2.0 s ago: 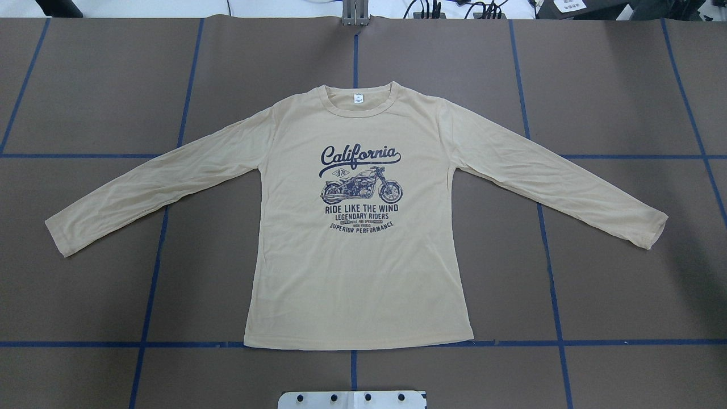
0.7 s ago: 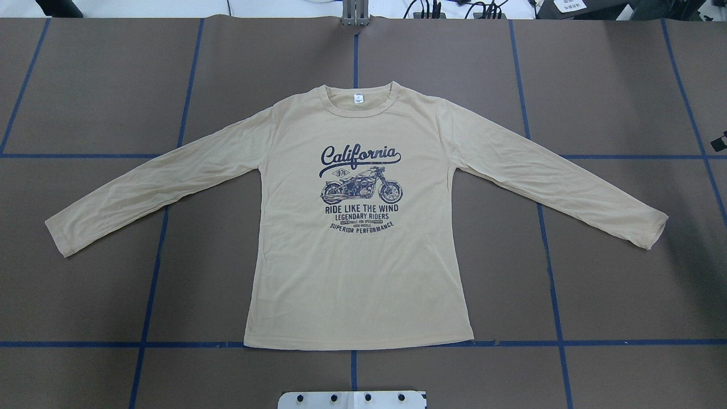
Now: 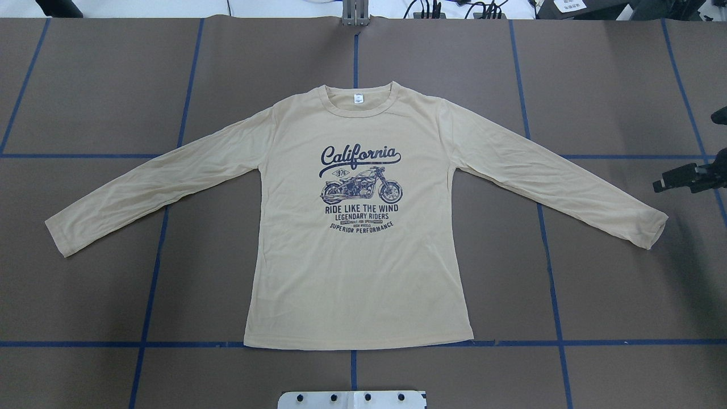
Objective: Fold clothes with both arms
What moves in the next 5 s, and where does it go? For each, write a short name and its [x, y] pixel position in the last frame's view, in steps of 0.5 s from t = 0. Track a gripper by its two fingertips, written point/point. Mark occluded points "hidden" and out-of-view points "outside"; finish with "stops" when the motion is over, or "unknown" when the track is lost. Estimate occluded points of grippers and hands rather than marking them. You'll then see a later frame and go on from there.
beige long-sleeved shirt: [357, 214] [357, 214] [357, 214] [357, 214] [357, 214] [357, 214] [356, 214] [349, 212] [332, 213] [326, 214] [325, 214]
robot's right gripper: [655, 187]/[689, 187] [651, 207]/[685, 210] [646, 212]/[677, 214] [647, 213]/[672, 215] [649, 215]/[674, 218] [657, 219]/[663, 219] [651, 211]/[651, 211] [564, 160]/[565, 161] [398, 123]/[398, 124] [304, 108]/[305, 109] [272, 108]/[272, 108]

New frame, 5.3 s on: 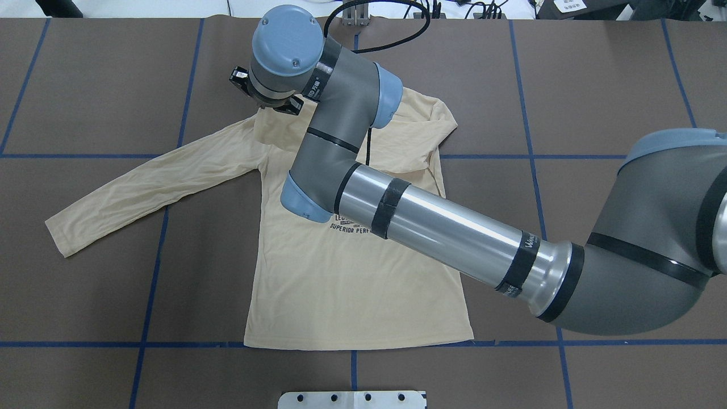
robot's left gripper: outside outside outside outside/[30, 214] [19, 210]/[47, 216] [37, 217]/[60, 221] [45, 223]/[63, 227] [44, 224]/[62, 227] [42, 225]/[60, 229] [45, 227]/[57, 229] [62, 215]/[62, 215]
robot's right gripper: [262, 104]/[263, 105] [232, 87]/[254, 99] [237, 73]/[279, 100] [282, 95]/[322, 121] [288, 101]/[328, 126] [288, 102]/[328, 126] [356, 107]/[395, 132] [443, 91]/[480, 119] [470, 102]/[508, 126] [470, 102]/[508, 126] [488, 104]/[526, 128]

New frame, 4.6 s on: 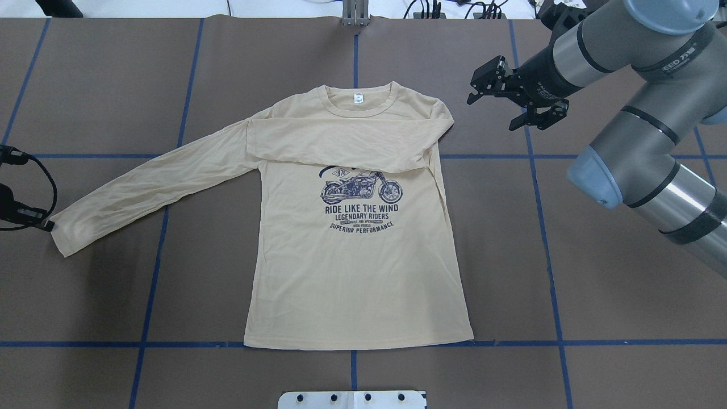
beige long-sleeved shirt: [325, 215] [330, 215] [343, 215] [354, 219] stops
robot's left gripper: [48, 227]/[55, 228] [70, 207]/[70, 207] [197, 155]/[197, 155] [343, 111]/[343, 111] [412, 88]/[412, 87] [426, 97]/[426, 97] [433, 106]/[435, 105] [430, 111]/[454, 93] [392, 134]/[428, 111] [326, 146]/[362, 129] [320, 148]/[356, 131]
robot's right gripper: [470, 102]/[508, 126] [498, 105]/[536, 130] [578, 132]/[618, 146] [660, 140]/[702, 144] [680, 144]/[723, 146] [681, 146]/[724, 147] [681, 146]/[724, 148] [663, 144]/[704, 150] [550, 173]/[586, 191] [468, 248]/[503, 275] [451, 298]/[485, 328]

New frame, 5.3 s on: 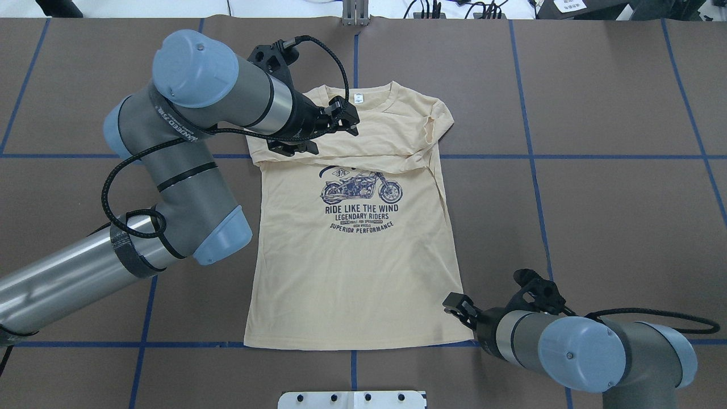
robot's left gripper: [319, 148]/[356, 132] [318, 149]/[354, 132] [317, 149]/[353, 132] [316, 150]/[352, 133] [315, 150]/[351, 133] [313, 151]/[348, 135] [279, 172]/[313, 154] [241, 265]/[274, 247] [242, 327]/[273, 309] [240, 346]/[266, 330] [240, 346]/[261, 334]
robot's right gripper: [449, 308]/[482, 337] [450, 314]/[481, 342] [452, 322]/[482, 347] [452, 325]/[479, 348] [456, 326]/[476, 343] [466, 332]/[467, 332] stops

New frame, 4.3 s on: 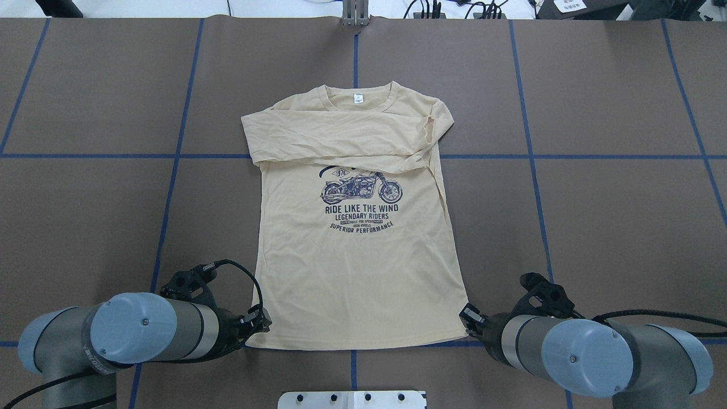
beige long-sleeved shirt: [354, 219] [354, 219] [354, 219] [354, 219] [356, 237] [358, 255] [357, 236] [355, 201] [354, 188] [352, 181] [352, 180]
robot's left gripper: [240, 342]/[268, 326] [240, 347]/[263, 333] [243, 344]/[254, 337] [247, 342]/[248, 342] [244, 356]/[244, 356] [243, 388]/[243, 388] [241, 330]/[241, 329] [238, 212]/[238, 212] [236, 152]/[236, 152] [246, 135]/[246, 134] [247, 134]/[247, 134]
robot's right gripper: [471, 329]/[471, 330] [471, 329]/[471, 330] [473, 329]/[474, 329] [473, 329]/[474, 329] [483, 349]/[483, 349] [488, 373]/[488, 374] [487, 318]/[488, 318] [479, 218]/[479, 218] [481, 156]/[482, 156] [459, 137]/[460, 137] [453, 135]/[454, 136]

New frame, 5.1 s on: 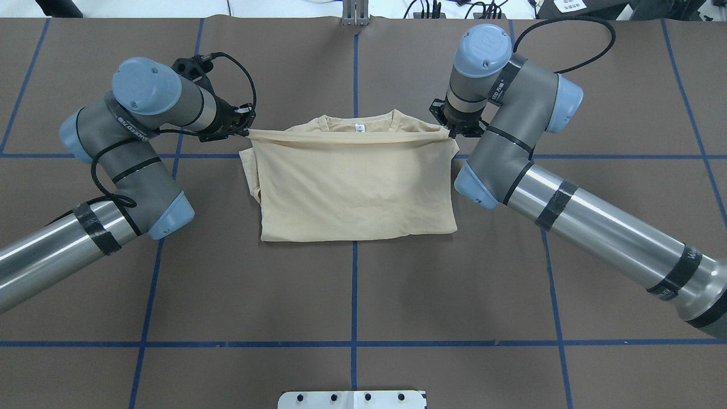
beige long-sleeved shirt: [352, 180] [352, 180] [352, 180] [352, 180] [352, 180] [352, 180] [352, 180] [352, 180] [352, 180] [360, 186] [384, 213]
robot's left gripper: [247, 133]/[247, 133] [248, 132]/[248, 132] [245, 136]/[254, 132] [248, 129]/[262, 122] stops
robot's right gripper: [453, 135]/[453, 136] [448, 134]/[454, 137] [433, 125]/[456, 136] [427, 103]/[461, 124] [444, 152]/[476, 181] [446, 196]/[471, 227] [444, 206]/[467, 236] [441, 215]/[457, 236] [449, 224]/[452, 228] [457, 227]/[457, 228] [480, 294]/[481, 294]

